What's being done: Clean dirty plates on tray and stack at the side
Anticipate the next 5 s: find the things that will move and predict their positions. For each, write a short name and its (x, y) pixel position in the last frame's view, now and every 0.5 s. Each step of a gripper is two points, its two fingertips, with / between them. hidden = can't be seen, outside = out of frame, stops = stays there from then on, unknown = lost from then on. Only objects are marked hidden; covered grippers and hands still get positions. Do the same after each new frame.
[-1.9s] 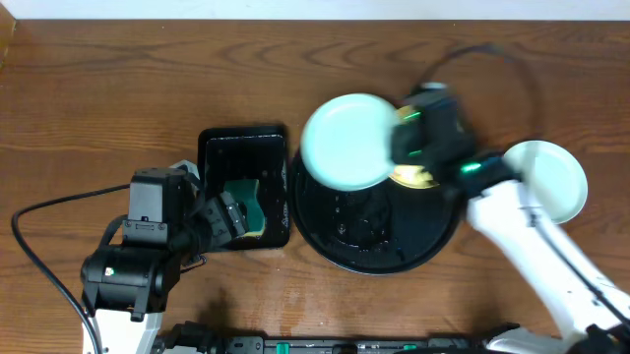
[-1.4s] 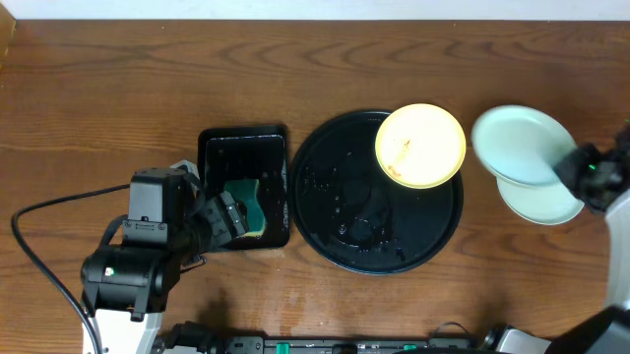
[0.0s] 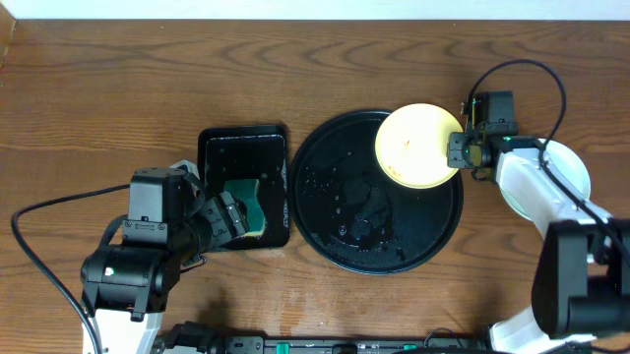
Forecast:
yellow plate: (420, 146) (403, 163) (388, 181) (379, 198) stops
robot's left gripper: (212, 209)/(252, 195) (212, 209)/(252, 195) (212, 209)/(252, 195) (212, 209)/(252, 195) (217, 204)/(250, 192) (240, 203)/(265, 198) (260, 198)/(262, 197) (242, 183)/(265, 178) (248, 194)/(251, 193) (235, 205)/(257, 201) (249, 209)/(251, 209)
robot's right gripper: (454, 148)/(476, 149) (466, 155)/(466, 155) (429, 184)/(429, 184) (413, 205)/(426, 206) (412, 203)/(423, 202) (415, 192)/(431, 191) (420, 188)/(437, 186) stops

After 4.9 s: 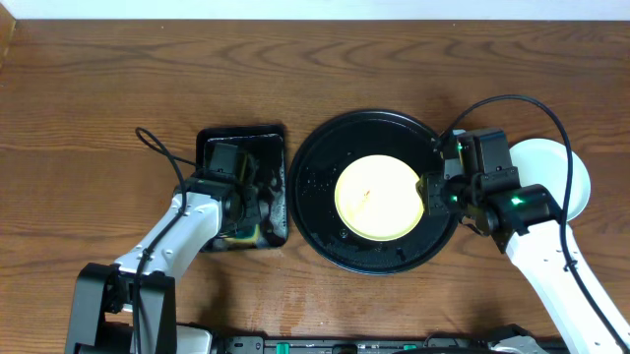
green and yellow sponge: (242, 214) (262, 194) (292, 180) (358, 198) (375, 199) (358, 190) (380, 197) (377, 200) (339, 189) (280, 185) (241, 196)
robot's left gripper: (249, 207)/(252, 207) (248, 185)/(250, 185) (306, 168)/(309, 168) (393, 194)/(396, 195) (390, 204)/(392, 204) (351, 188)/(353, 188) (391, 187)/(393, 187) (395, 203)/(398, 203) (348, 186)/(350, 186) (288, 174)/(291, 173) (243, 192)/(253, 189)
robot's right gripper: (419, 187)/(437, 185) (412, 194)/(427, 192) (420, 196)/(420, 196) stops

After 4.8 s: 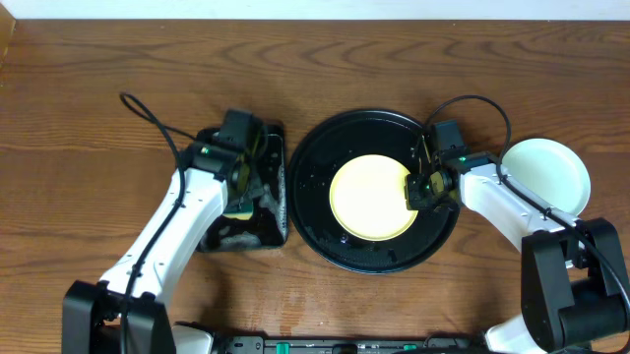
yellow plate: (374, 198) (356, 182) (338, 166) (293, 157) (252, 155) (248, 153) (245, 154) (245, 154) (246, 153) (250, 149) (257, 147)
green and yellow sponge: (240, 194) (242, 200) (244, 207) stops
robot's left gripper: (244, 181)/(247, 180) (232, 181)/(263, 174) (207, 184)/(251, 173) stops
robot's right gripper: (417, 199)/(417, 199) (417, 199)/(417, 199) (409, 171)/(409, 171) (332, 127)/(332, 127) (289, 124)/(289, 124) (276, 127)/(276, 127) (276, 127)/(276, 127) (276, 127)/(276, 127) (276, 127)/(276, 127) (277, 127)/(277, 127) (289, 120)/(289, 120)

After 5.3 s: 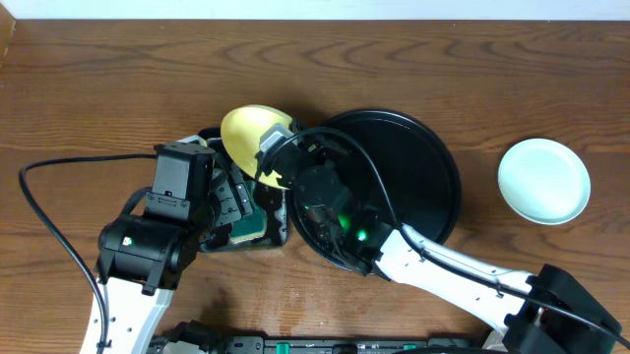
yellow plate: (263, 147) (326, 151) (371, 142) (397, 141) (466, 143) (508, 164) (544, 181) stops
robot's right gripper: (293, 123)/(293, 123) (378, 124)/(378, 124) (408, 117)/(408, 117) (427, 129)/(427, 129) (544, 153)/(544, 153) (595, 199)/(595, 199) (557, 142)/(574, 156) (461, 187)/(510, 174) (480, 188)/(542, 181) (473, 214)/(532, 211) (458, 202)/(511, 200)

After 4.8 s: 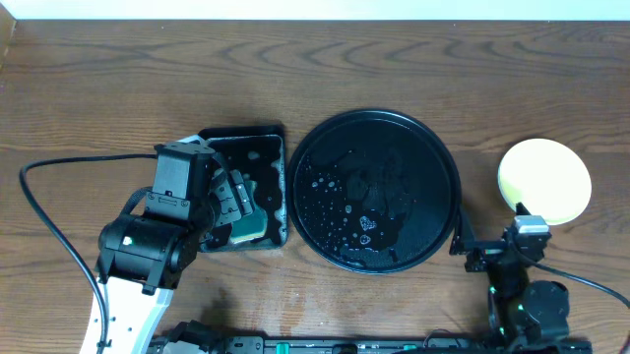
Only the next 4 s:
robot's left gripper: (209, 184)/(253, 173) (208, 184)/(253, 173) (208, 184)/(253, 173) (173, 169)/(216, 155) (170, 194)/(212, 189) (182, 196)/(222, 192) stops

